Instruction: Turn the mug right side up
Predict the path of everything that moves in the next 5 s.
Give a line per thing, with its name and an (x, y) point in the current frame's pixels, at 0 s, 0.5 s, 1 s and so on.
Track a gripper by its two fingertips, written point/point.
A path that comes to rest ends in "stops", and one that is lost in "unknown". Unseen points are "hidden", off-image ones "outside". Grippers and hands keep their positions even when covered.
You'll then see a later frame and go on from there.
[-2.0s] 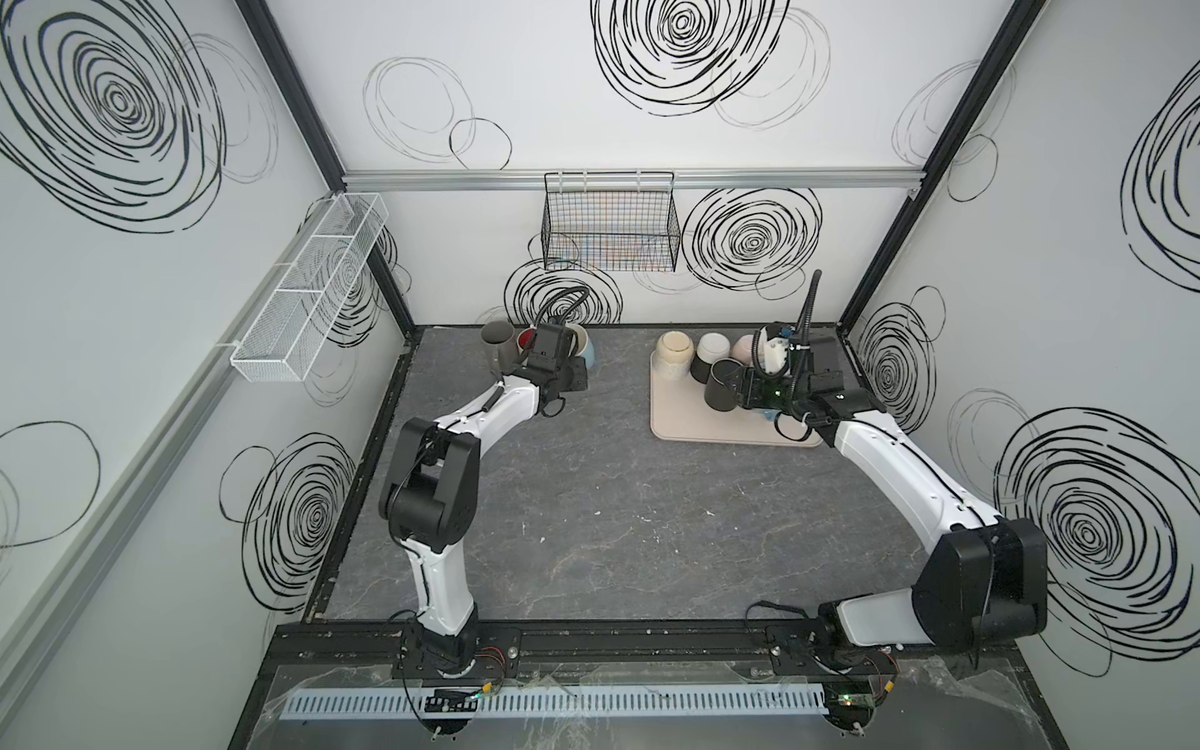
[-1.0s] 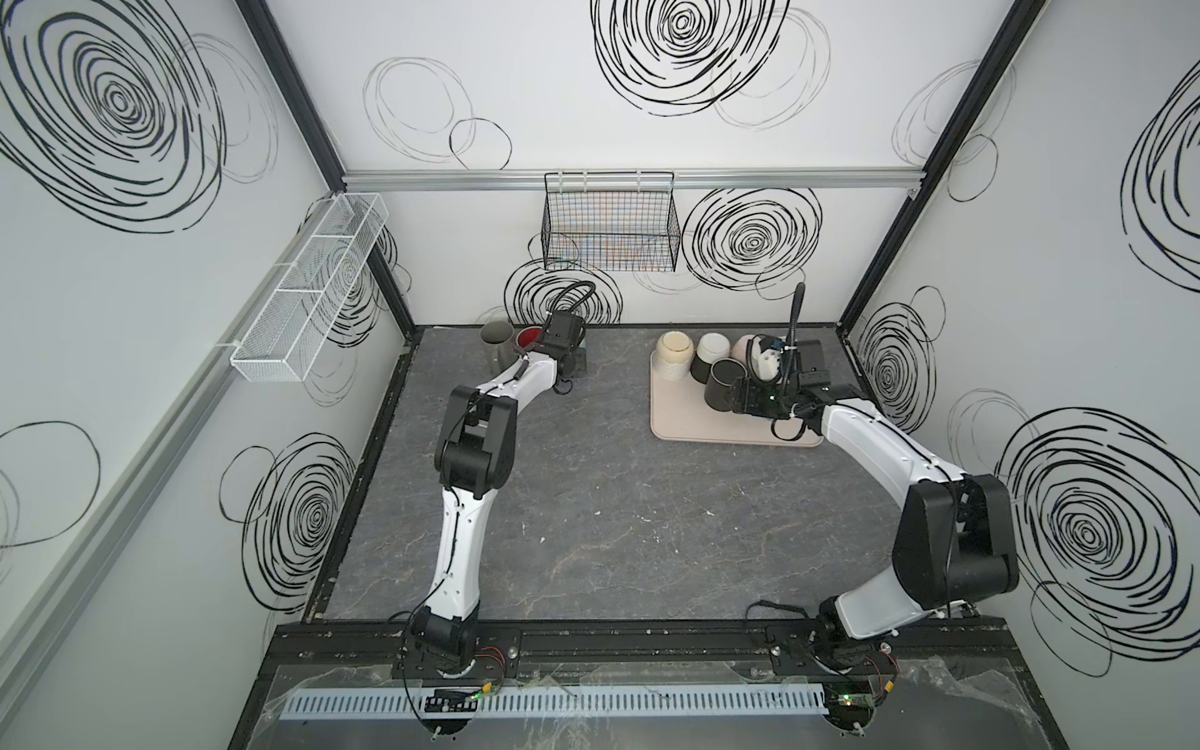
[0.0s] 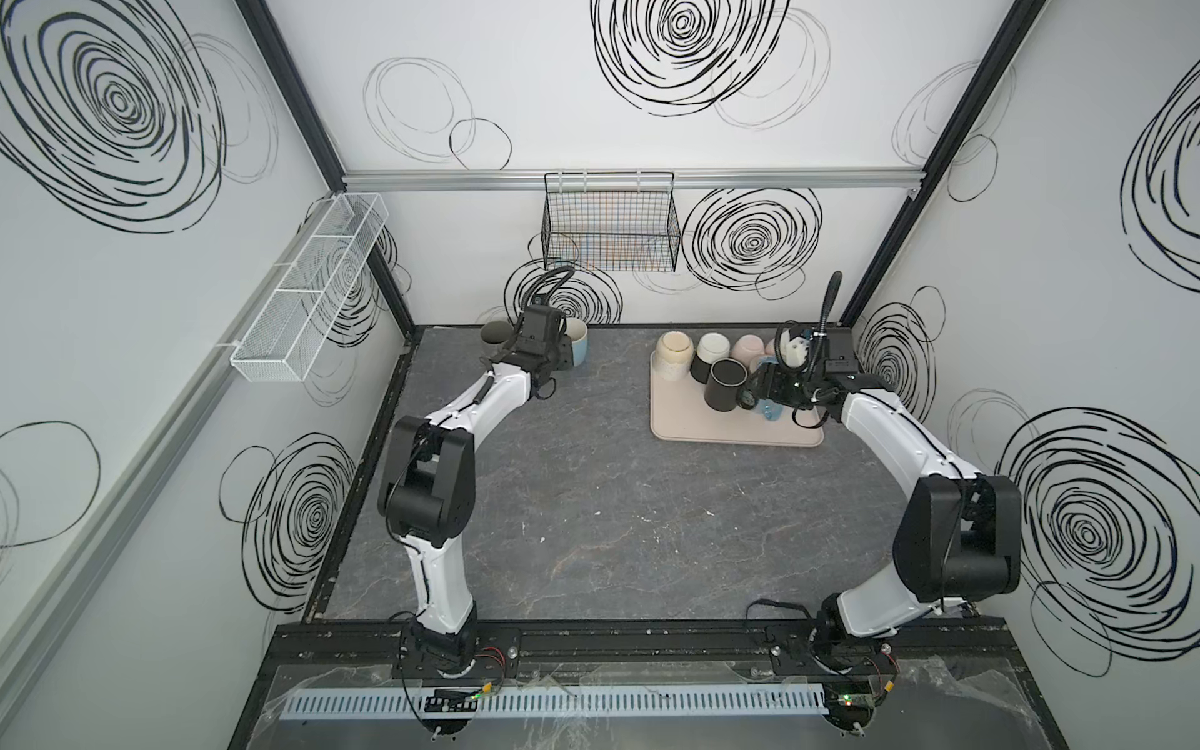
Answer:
blue butterfly mug: (771, 390) (771, 390) (771, 390) (769, 394) (765, 395) (745, 397) (719, 392) (692, 383) (686, 372) (673, 341) (648, 324)
robot's left gripper: (545, 347)/(562, 346) (573, 399)/(591, 399) (626, 446)/(643, 448) (635, 443)/(653, 445) (636, 444)/(653, 446) (635, 444)/(653, 447) (634, 443)/(651, 445) (629, 443)/(647, 445) (608, 440)/(628, 437) (584, 392)/(604, 389) (598, 371)/(615, 375)
robot's right gripper: (748, 381)/(771, 387) (767, 389)/(788, 396) (763, 400)/(779, 403) (771, 410)/(778, 410) (776, 427)/(783, 427) (746, 426)/(753, 425) (733, 410)/(740, 408) (700, 402)/(707, 400) (687, 395)/(693, 395) (681, 363)/(684, 364) (658, 348)/(659, 347)

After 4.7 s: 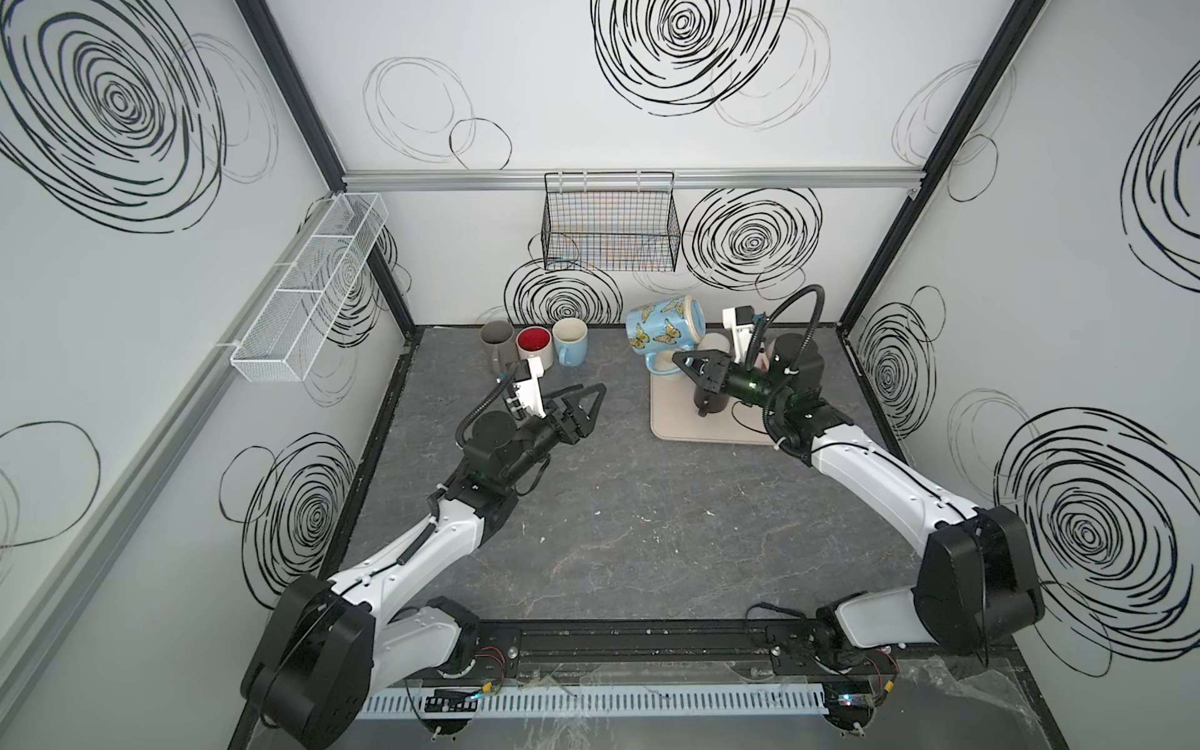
blue butterfly mug: (666, 328) (639, 322) (618, 322) (619, 322) (620, 326) (614, 354) (602, 390) (602, 401) hidden hidden hidden
robot's left gripper: (584, 387)/(604, 387) (605, 364)/(619, 370) (622, 354)/(630, 361) (629, 353)/(631, 355) (629, 355)/(631, 356) (619, 373)/(624, 372) (598, 420)/(605, 419) (601, 428)/(608, 428) (613, 391)/(620, 391) (606, 369)/(613, 369) (603, 361)/(610, 361)
robot's right gripper: (674, 357)/(677, 358) (652, 348)/(653, 347) (640, 358)/(639, 356) (640, 358)/(639, 356) (641, 356)/(642, 351) (656, 356)/(666, 351) (668, 365)/(683, 363) (673, 387)/(691, 384) stops

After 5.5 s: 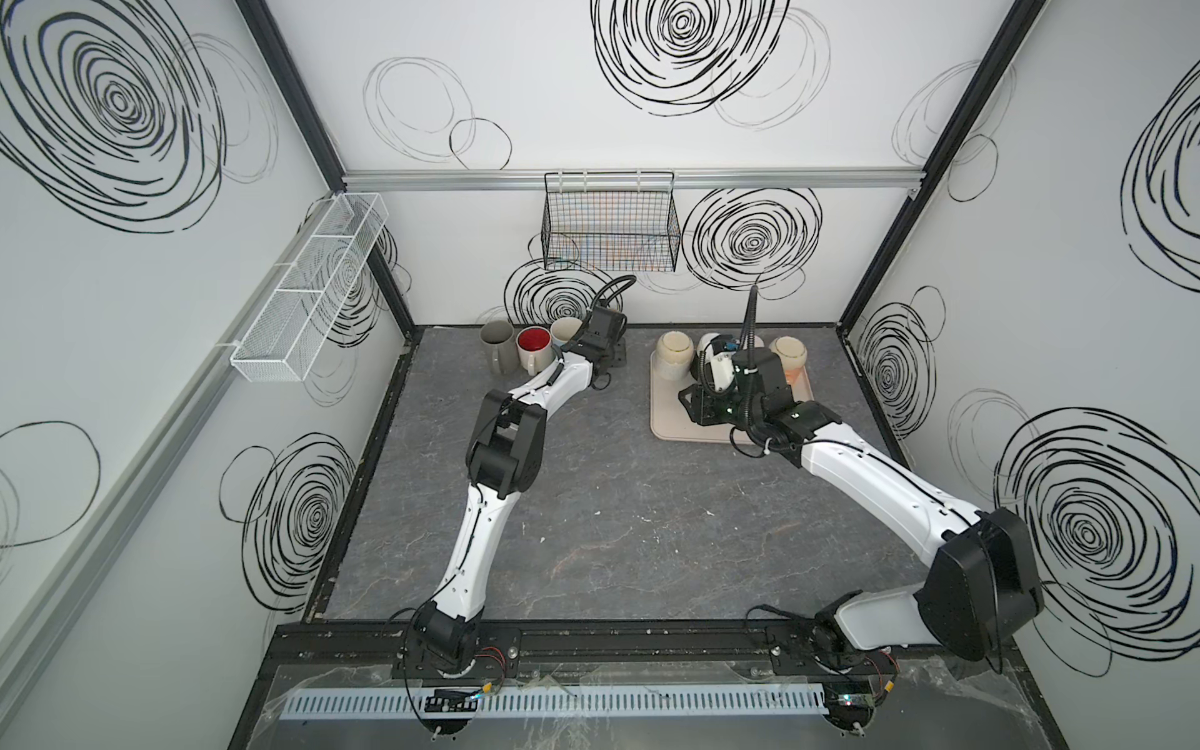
black mug: (714, 388) (714, 388) (714, 388) (714, 388) (717, 389) (720, 390) (724, 390) (725, 386) (715, 370) (704, 354) (692, 350)
robot's left gripper: (602, 348)/(615, 347) (592, 341)/(612, 340) (580, 367)/(604, 366) (591, 450)/(615, 452) (616, 463)/(640, 466) (633, 453)/(657, 456) (660, 451)/(684, 455) (657, 431)/(683, 437) (633, 418)/(662, 426) (633, 408)/(657, 414) (645, 395)/(662, 400)
robot's right gripper: (680, 395)/(698, 393) (709, 393)/(731, 394) (715, 395)/(738, 398) (694, 396)/(720, 397) (702, 397)/(725, 400) (724, 410)/(730, 410) (739, 430)/(744, 429) (734, 408)/(740, 407) (723, 385)/(728, 384) (706, 383)/(709, 382) (698, 375)/(699, 375)

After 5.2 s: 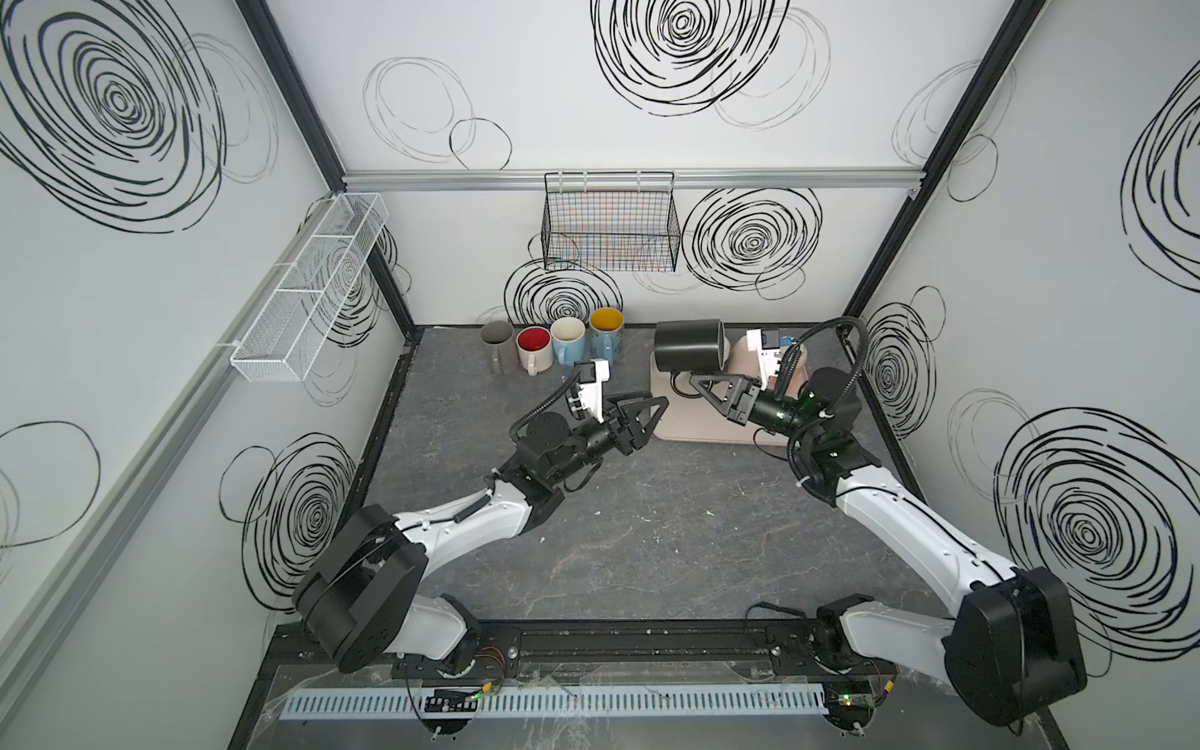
black mug: (688, 349) (669, 359) (659, 358) (619, 370) (539, 378) (495, 390) (478, 396) stops
robot's left gripper: (651, 393)/(666, 399) (659, 386)/(668, 388) (669, 384)/(671, 385) (618, 395)/(621, 394) (527, 402)/(534, 401) (485, 407)/(492, 407) (474, 418)/(480, 418) (472, 406)/(489, 406) (473, 394)/(496, 394) (529, 390)/(552, 393) (650, 431)/(671, 441)
robot's right gripper: (692, 379)/(693, 379) (674, 394)/(675, 392) (670, 389)/(671, 387) (669, 393)/(680, 388) (680, 396)/(697, 393) (694, 399)/(713, 400) (705, 393)/(728, 394) (716, 393)/(740, 395) (764, 387)/(789, 394) (782, 384)/(806, 392) (782, 387)/(806, 394)

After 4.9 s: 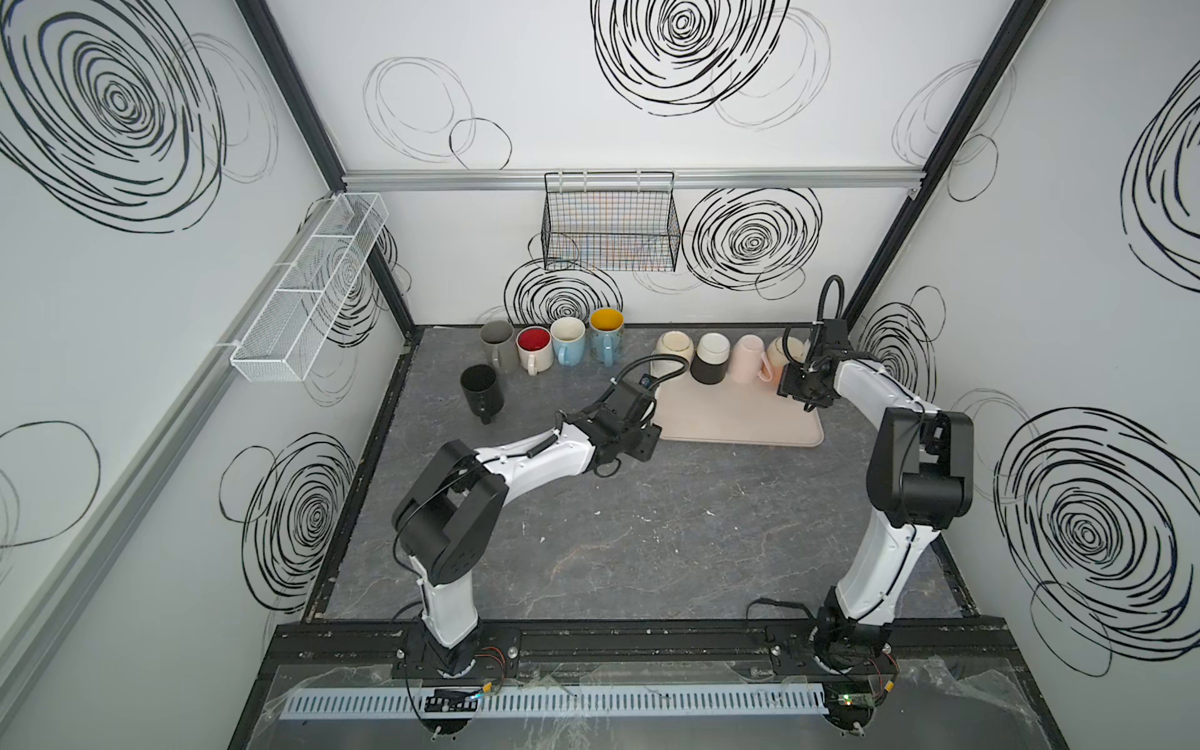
orange and cream mug: (787, 362) (787, 362) (787, 362) (787, 362) (787, 359) (787, 360) (787, 363) (787, 364) (769, 392) (755, 398) (752, 399)
robot's left gripper: (634, 425)/(655, 435) (669, 436)/(690, 445) (663, 455)/(684, 466) (669, 459)/(690, 471) (668, 463)/(690, 475) (667, 456)/(689, 466) (667, 458)/(688, 469) (670, 460)/(691, 471) (676, 468)/(697, 479) stops
robot's right gripper: (783, 388)/(806, 395) (783, 391)/(804, 395) (795, 399)/(796, 399) (793, 414)/(793, 414) (786, 387)/(800, 388) (789, 381)/(808, 383) (794, 379)/(807, 380) (790, 385)/(796, 385) (773, 426)/(780, 426) (756, 430)/(770, 430) (758, 427)/(763, 427)

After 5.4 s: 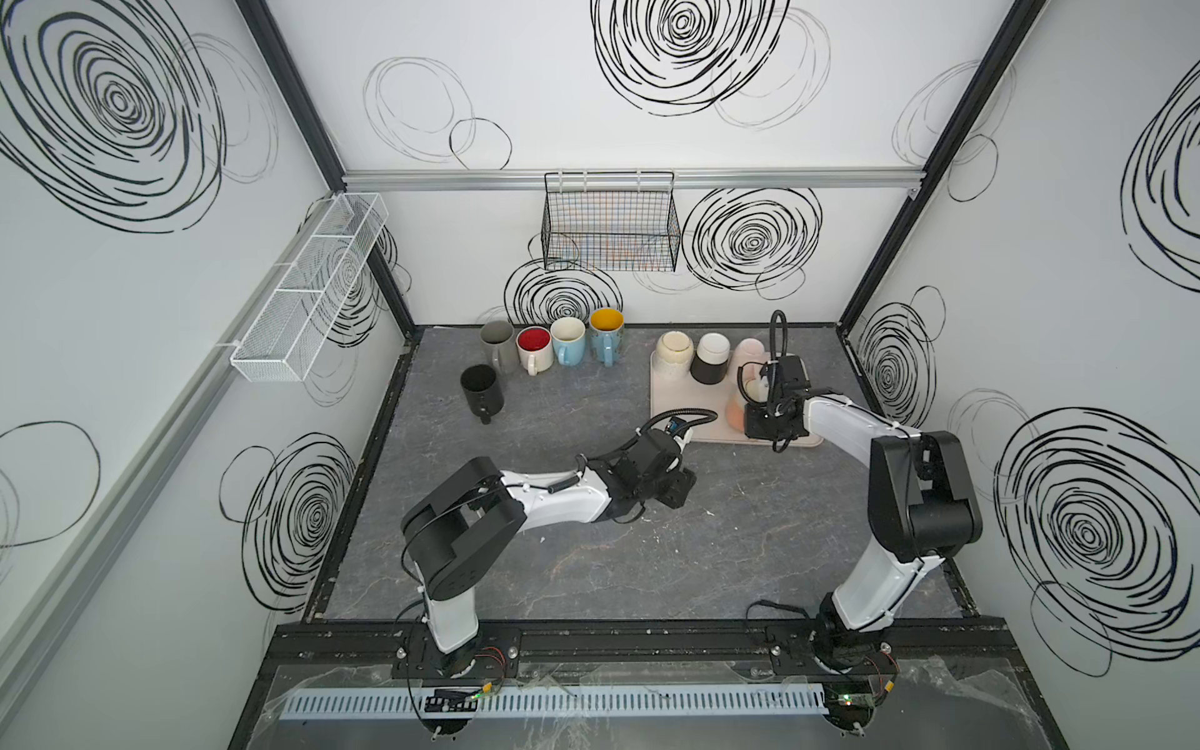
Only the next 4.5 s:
orange and cream mug: (750, 399) (731, 389) (697, 380) (658, 373) (653, 364) (652, 362) (632, 371) (578, 390) (548, 391) (529, 390)
robot's left gripper: (673, 468)/(695, 479) (643, 456)/(667, 459) (645, 426)/(665, 427) (641, 406)/(654, 404) (646, 398)/(656, 398) (649, 394)/(652, 394) (628, 402)/(632, 401) (570, 416)/(576, 416) (533, 409)/(541, 410) (515, 410)/(523, 411)
robot's right gripper: (749, 428)/(755, 428) (729, 428)/(734, 429) (692, 401)/(695, 401) (658, 404)/(661, 403) (650, 398)/(651, 397) (649, 393)/(650, 392) (653, 390)/(660, 389) (674, 387)/(687, 388) (683, 398)/(697, 399) (704, 392)/(720, 394)

